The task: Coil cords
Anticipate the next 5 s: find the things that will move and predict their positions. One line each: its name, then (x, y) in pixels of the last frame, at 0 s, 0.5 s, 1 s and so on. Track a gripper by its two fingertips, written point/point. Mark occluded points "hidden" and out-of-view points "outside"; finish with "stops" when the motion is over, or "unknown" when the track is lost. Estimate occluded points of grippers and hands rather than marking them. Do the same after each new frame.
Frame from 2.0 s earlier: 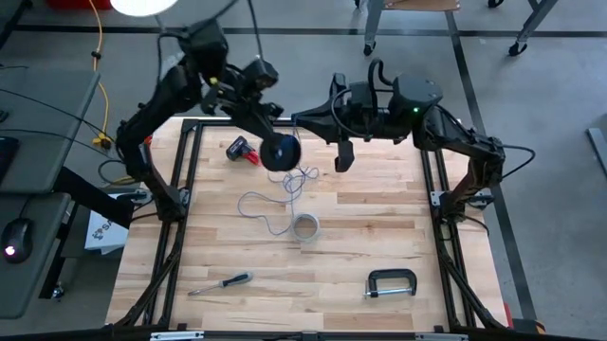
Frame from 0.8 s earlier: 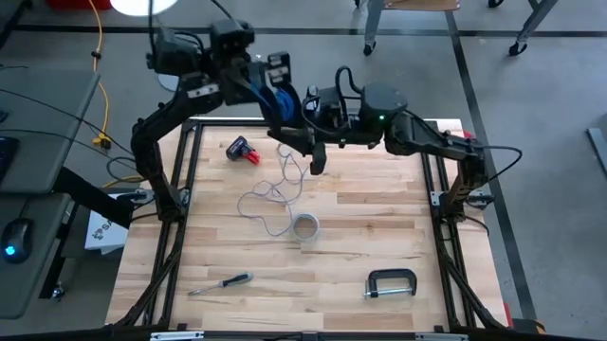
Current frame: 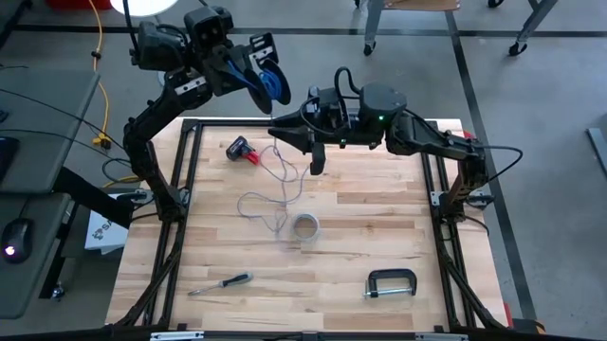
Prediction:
black spool with blue cord: (269, 86) (270, 77) (270, 79) (270, 66) (274, 65) (285, 104) (298, 145) (300, 142) (282, 118) (268, 97) (266, 87)
thin blue cord: (276, 187) (285, 187) (285, 187) (285, 185) (290, 182) (298, 182) (296, 184) (289, 182) (283, 178) (279, 174) (279, 172)
robot's left gripper: (250, 81)/(250, 81) (251, 72)/(251, 72) (251, 75)/(251, 75) (250, 61)/(250, 61) (260, 61)/(260, 61) (273, 96)/(273, 96) (293, 139)/(293, 139) (286, 133)/(286, 133) (268, 111)/(268, 111) (250, 88)/(250, 88) (247, 85)/(247, 85)
robot's right gripper: (269, 129)/(269, 123) (269, 130)/(269, 127) (269, 130)/(270, 123) (270, 130)/(270, 129) (294, 132)/(294, 132) (312, 117)/(312, 117) (304, 112)/(304, 112) (294, 110)/(294, 110) (287, 109)/(288, 96) (269, 120)/(271, 109) (270, 116)/(270, 112)

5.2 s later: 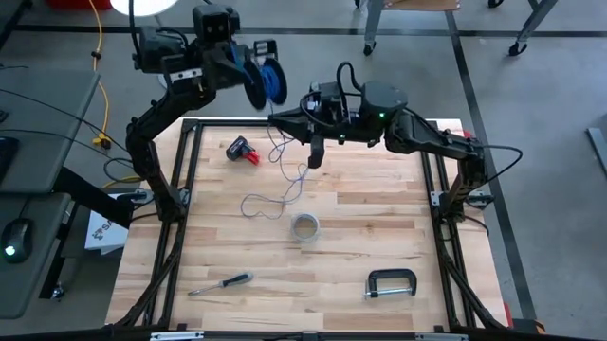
black spool with blue cord: (266, 83) (257, 52) (247, 42) (260, 91) (277, 126) (272, 115) (262, 93) (251, 71) (249, 63) (246, 56) (225, 39)
thin blue cord: (279, 171) (280, 163) (284, 157) (288, 159) (288, 164) (283, 170) (277, 175) (270, 180) (270, 176) (269, 171) (269, 165)
robot's left gripper: (247, 75)/(247, 75) (235, 22)/(235, 22) (230, 36)/(230, 36) (251, 79)/(251, 79) (264, 123)/(264, 123) (274, 120)/(274, 120) (243, 99)/(243, 99) (234, 67)/(234, 67) (234, 63)/(234, 63) (233, 60)/(233, 60) (210, 39)/(210, 39)
robot's right gripper: (269, 117)/(269, 117) (270, 116)/(270, 116) (286, 111)/(286, 111) (292, 102)/(292, 102) (293, 93)/(293, 93) (290, 96)/(289, 91) (294, 101)/(293, 86) (281, 132)/(281, 117) (263, 138)/(265, 126) (259, 135)/(259, 129) (272, 143)/(272, 143)

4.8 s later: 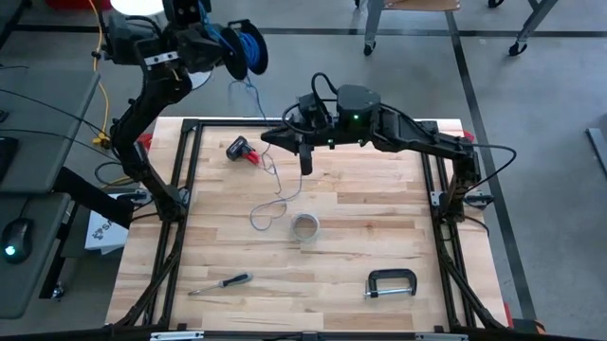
black spool with blue cord: (245, 51) (195, 21) (178, 4) hidden hidden (242, 27) (276, 50) (276, 52) (276, 51) (278, 52) (258, 42)
thin blue cord: (268, 169) (271, 159) (280, 156) (274, 159) (250, 155) (259, 175) (262, 179) (263, 180) (263, 180) (263, 180) (267, 172)
robot's left gripper: (226, 49)/(226, 49) (175, 20)/(175, 20) outside outside outside (230, 31)/(230, 31) (256, 50)/(255, 50) (256, 53)/(256, 53) (257, 54)/(257, 54) (258, 56)/(258, 56) (235, 29)/(235, 29)
robot's right gripper: (262, 137)/(262, 136) (302, 161)/(302, 161) (321, 178)/(321, 178) (301, 175)/(302, 172) (271, 130)/(276, 115) (270, 106)/(270, 92) (269, 104)/(270, 90) (266, 114)/(265, 100) (265, 116)/(265, 105) (264, 114)/(264, 113) (273, 121)/(273, 121)

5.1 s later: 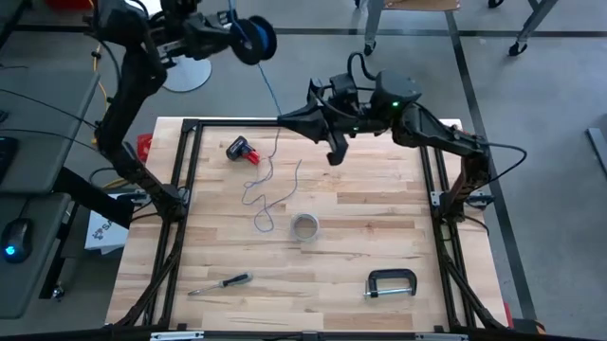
black spool with blue cord: (253, 40) (260, 93) (284, 129) (290, 114) (282, 70) (272, 31) (270, 25) (270, 22) (270, 22) (270, 20) (269, 17)
thin blue cord: (268, 170) (278, 175) (282, 177) (281, 180) (282, 177) (284, 171) (280, 168) (281, 167) stops
robot's left gripper: (237, 37)/(237, 37) (248, 84)/(248, 84) (269, 127)/(269, 127) (277, 131)/(277, 131) (260, 69)/(260, 69) (258, 41)/(258, 41) (258, 37)/(258, 37) (258, 34)/(258, 34) stops
robot's right gripper: (278, 123)/(278, 122) (295, 115)/(295, 115) (301, 96)/(301, 96) (291, 98)/(291, 98) (282, 97)/(282, 86) (273, 92)/(277, 80) (266, 96)/(270, 86) (266, 94)/(267, 92) (270, 97)/(276, 86) (265, 99)/(273, 86) (268, 93)/(271, 87)

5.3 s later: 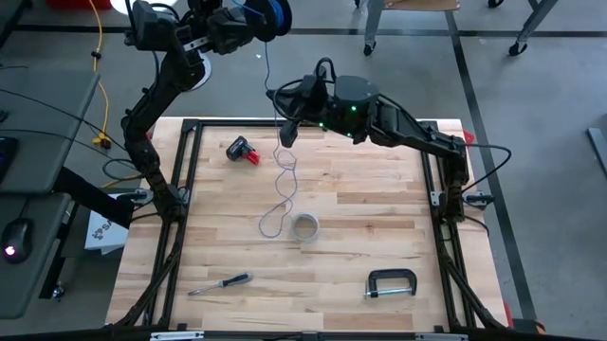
black spool with blue cord: (268, 14) (266, 38) (264, 62) (274, 104) (284, 112) (287, 81) (280, 46) (269, 18) (265, 11) (262, 3) (261, 2)
thin blue cord: (281, 162) (289, 166) (297, 171) (296, 173) (286, 178) (282, 179) (276, 176) (269, 172) (270, 163) (271, 155) (267, 157)
robot's left gripper: (257, 29)/(257, 29) (249, 17)/(249, 17) (250, 57)/(250, 57) (257, 110)/(257, 110) (268, 121)/(268, 121) (273, 84)/(272, 84) (264, 55)/(264, 55) (253, 26)/(253, 26) (250, 13)/(250, 13) stops
robot's right gripper: (268, 93)/(268, 93) (285, 113)/(285, 113) (310, 104)/(310, 104) (312, 92)/(312, 92) (292, 94)/(292, 94) (278, 98)/(278, 98) (269, 109)/(269, 109) (268, 117)/(268, 112) (266, 107)/(271, 94) (255, 107)/(261, 95) (253, 107)/(260, 96)

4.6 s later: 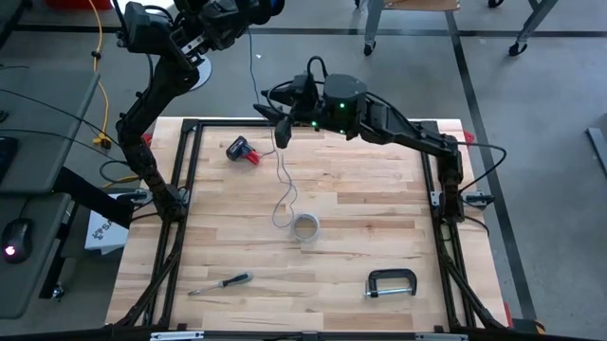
black spool with blue cord: (261, 2) (261, 2) (258, 5) (255, 7) (255, 31) (265, 81) (280, 121) (285, 135) (285, 136) (271, 103) (253, 60)
thin blue cord: (271, 153) (266, 158) (271, 160) (277, 161) (298, 152) (305, 148) (309, 153) (307, 156) (295, 159) (291, 153) (289, 145)
robot's left gripper: (251, 12)/(251, 12) (251, 12)/(251, 12) (251, 12)/(251, 12) (238, 0)/(238, 0) (245, 45)/(245, 45) (250, 92)/(250, 92) (271, 125)/(271, 125) (269, 161)/(268, 161) (267, 150)/(267, 150) (265, 116)/(265, 116) (240, 72)/(240, 72)
robot's right gripper: (256, 105)/(263, 93) (253, 107)/(259, 97) (254, 106)/(255, 105) (267, 114)/(267, 114) (300, 101)/(300, 101) (309, 101)/(309, 101) (310, 103)/(310, 103) (309, 100)/(309, 100) (290, 108)/(290, 108) (280, 97)/(280, 97) (277, 67)/(277, 67)

